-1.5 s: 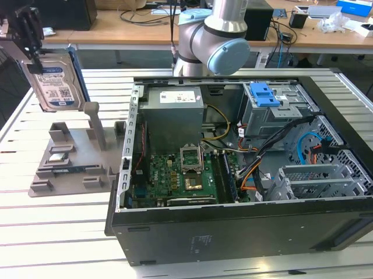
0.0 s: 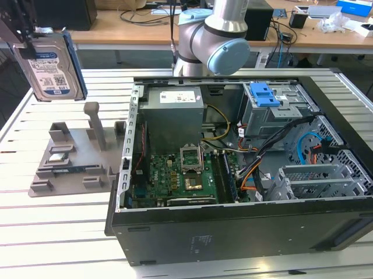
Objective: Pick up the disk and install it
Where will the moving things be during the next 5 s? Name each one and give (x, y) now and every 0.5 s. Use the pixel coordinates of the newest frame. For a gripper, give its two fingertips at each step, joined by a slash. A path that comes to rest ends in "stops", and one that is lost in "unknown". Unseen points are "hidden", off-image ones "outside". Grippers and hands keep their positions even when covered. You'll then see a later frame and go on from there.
hard disk in blue caddy: (50, 67) (48, 63) (46, 58) (44, 53) (42, 48) (40, 42) (37, 35) (35, 29) (33, 23) (40, 23) (52, 23)
gripper: (35, 51)/(30, 58) (32, 45)/(27, 52) (30, 40)/(25, 47) (28, 35)/(23, 41) (25, 30)/(20, 36) (22, 23)/(17, 29) (18, 14)/(12, 20) (13, 2)/(7, 8) outside/(5, 5) outside/(8, 5) outside/(27, 5)

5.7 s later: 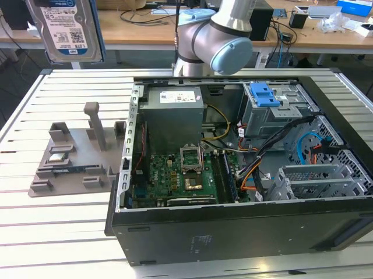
hard disk in blue caddy: (66, 23) (80, 22) (94, 22) (109, 22) (123, 22) (136, 22) (149, 22) (160, 22) (166, 24) (169, 27) (173, 30)
gripper: outside/(44, 5) outside/(61, 5) outside/(76, 5) (97, 0)/(94, 6) (108, 0)/(106, 6) (124, 0)/(123, 6) (136, 1)/(136, 6) (151, 1)/(152, 6) (154, 3)/(154, 9) (157, 6)/(157, 12) (159, 8)/(160, 14)

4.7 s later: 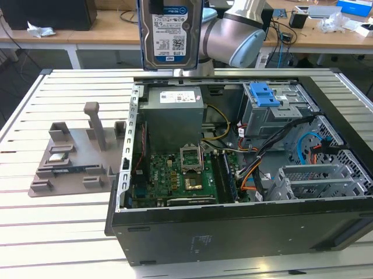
hard disk in blue caddy: (171, 28) (174, 31) (179, 34) (183, 37) (188, 40) (193, 42) (198, 46) (203, 48) (206, 50) (210, 51) (215, 53)
gripper: (158, 7)/(158, 13) (161, 9)/(161, 15) (164, 11)/(165, 17) (169, 14)/(170, 21) (172, 17)/(174, 24) (179, 19)/(180, 27) (185, 22)/(187, 30) (189, 25)/(191, 33) (192, 27)/(194, 35) (195, 28)/(198, 37) (200, 30)/(203, 38)

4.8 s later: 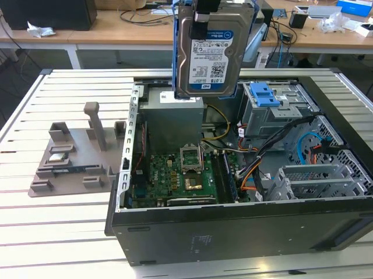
hard disk in blue caddy: (212, 52) (221, 54) (229, 57) (234, 63) (238, 68) (241, 72) (245, 78) (251, 88) (257, 99) (263, 108) (271, 110)
gripper: (198, 30)/(201, 38) (205, 31)/(208, 39) (215, 34)/(219, 43) (219, 39)/(223, 49) (222, 45)/(227, 55) (224, 49)/(229, 59) (228, 56)/(233, 67) (233, 65)/(239, 78) (237, 73)/(243, 87) (242, 83)/(249, 98) (244, 83)/(250, 99)

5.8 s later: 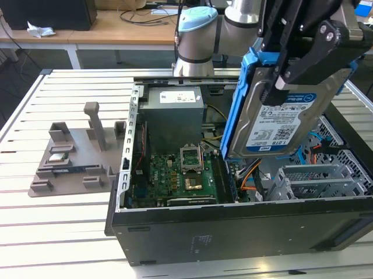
hard disk in blue caddy: (285, 110) (300, 111) (312, 111) (323, 112) (332, 113) (340, 114) (348, 115) (352, 118) (354, 122) (356, 126) (358, 130)
gripper: (267, 85)/(276, 101) (284, 86)/(293, 102) (295, 86)/(305, 102) (306, 86)/(317, 102) (315, 87)/(327, 102) (324, 87)/(335, 103) (333, 90)/(346, 106) (341, 95)/(353, 111) (346, 99)/(357, 114) (346, 103)/(358, 118) (344, 106)/(356, 121)

